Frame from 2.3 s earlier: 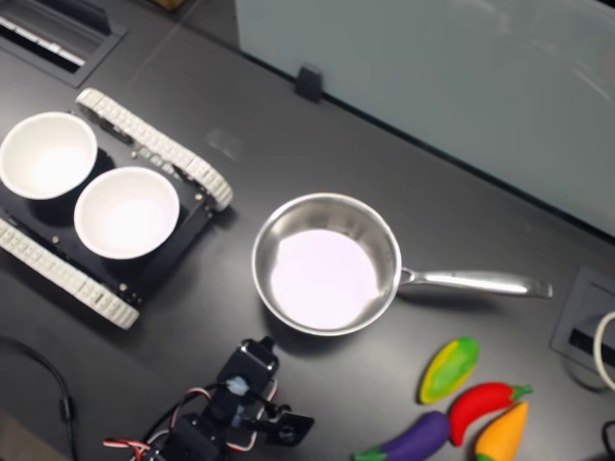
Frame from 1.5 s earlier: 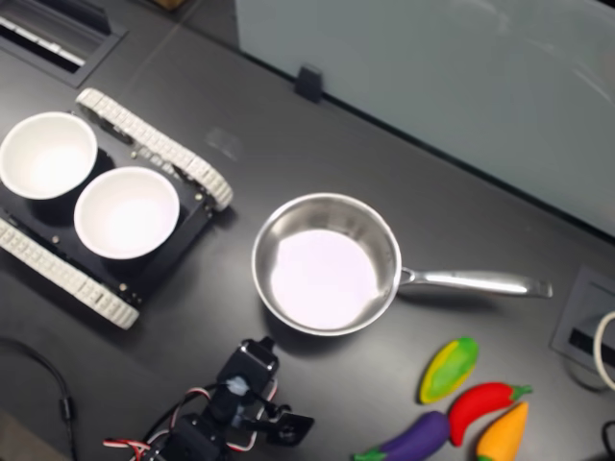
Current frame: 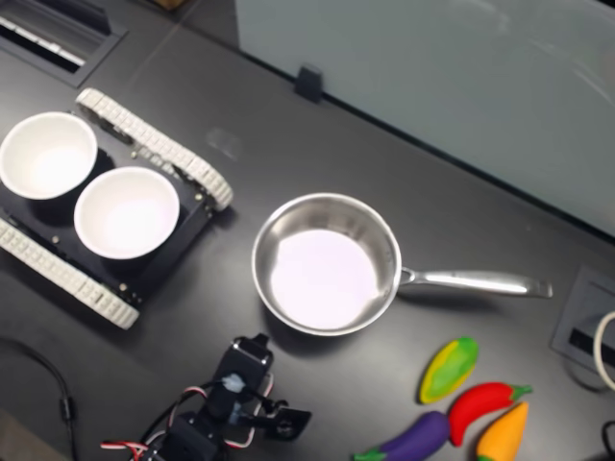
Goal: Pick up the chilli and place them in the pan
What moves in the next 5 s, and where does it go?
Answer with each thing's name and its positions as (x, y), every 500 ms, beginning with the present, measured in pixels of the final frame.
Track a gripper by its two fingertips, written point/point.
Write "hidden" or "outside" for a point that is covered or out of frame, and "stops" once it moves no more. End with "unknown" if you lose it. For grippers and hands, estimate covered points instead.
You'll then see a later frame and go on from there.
black robot gripper: (263, 336)/(260, 342) (263, 335)/(260, 342) (263, 335)/(260, 342) (263, 336)/(260, 343) (261, 343)/(258, 349) (262, 348)/(258, 354) (272, 351)/(268, 357) (283, 352)/(279, 358) (295, 356)/(290, 363) (326, 355)/(320, 362) (358, 354)/(350, 361)

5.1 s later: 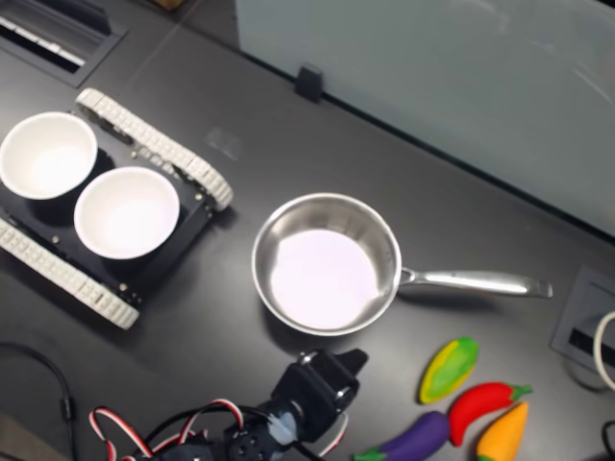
black robot gripper: (364, 353)/(356, 361) (406, 365)/(397, 372) (456, 375)/(448, 381) (480, 378)/(472, 386) (504, 380)/(492, 394) (515, 376)/(496, 406) (504, 365)/(488, 416) (484, 367)/(479, 422) (479, 375)/(476, 424) (477, 383)/(475, 424) (471, 389)/(474, 423)

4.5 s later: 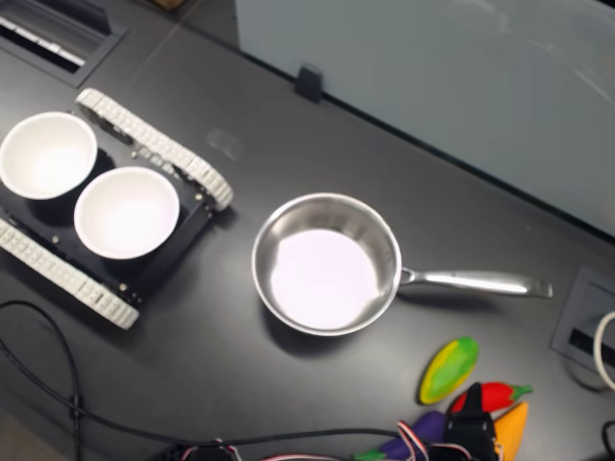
red chilli pepper: (482, 404) (482, 404) (484, 405) (486, 406) (488, 407) (502, 411) (523, 407) (533, 390) (504, 352) (451, 304) (397, 269)
black robot gripper: (477, 383)/(475, 424) (471, 389)/(474, 423) (471, 390)/(474, 421) (472, 392)/(474, 420) (472, 393)/(475, 420) (489, 394)/(485, 419) (514, 388)/(504, 410) (529, 371)/(515, 393) (502, 335)/(489, 357) (450, 289)/(438, 311) (393, 255)/(384, 278)

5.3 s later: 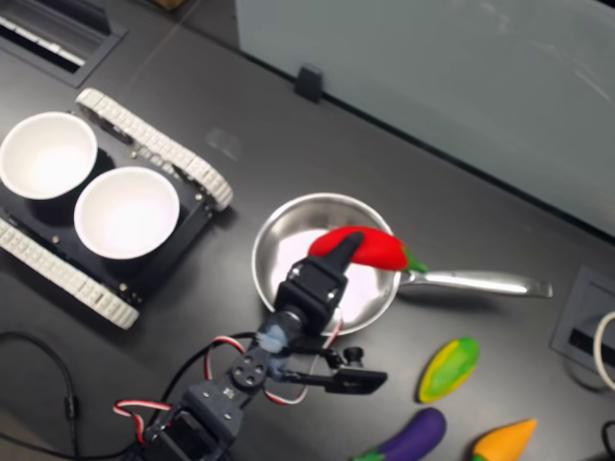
red chilli pepper: (365, 248) (329, 244) (323, 245) (327, 251) (332, 258) (334, 261) (326, 260) (313, 255) stops
black robot gripper: (359, 234)/(352, 257) (323, 231)/(317, 255) (317, 233)/(312, 256) (322, 239)/(316, 261) (326, 245)/(320, 267) (331, 244)/(321, 271) (334, 238)/(318, 273) (334, 230)/(314, 274) (323, 240)/(302, 283) (297, 264)/(280, 304) (279, 283)/(264, 320)

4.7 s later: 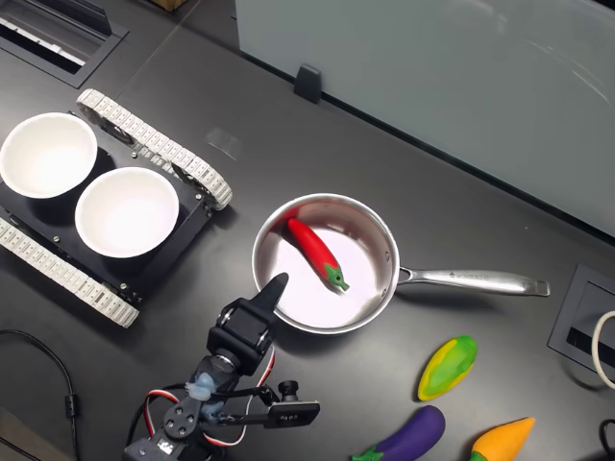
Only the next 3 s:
black robot gripper: (285, 275)/(270, 313) (275, 289)/(260, 325) (271, 302)/(259, 332) (265, 317)/(258, 337) (263, 329)/(259, 340) (261, 333)/(258, 341) (258, 334)/(256, 342)

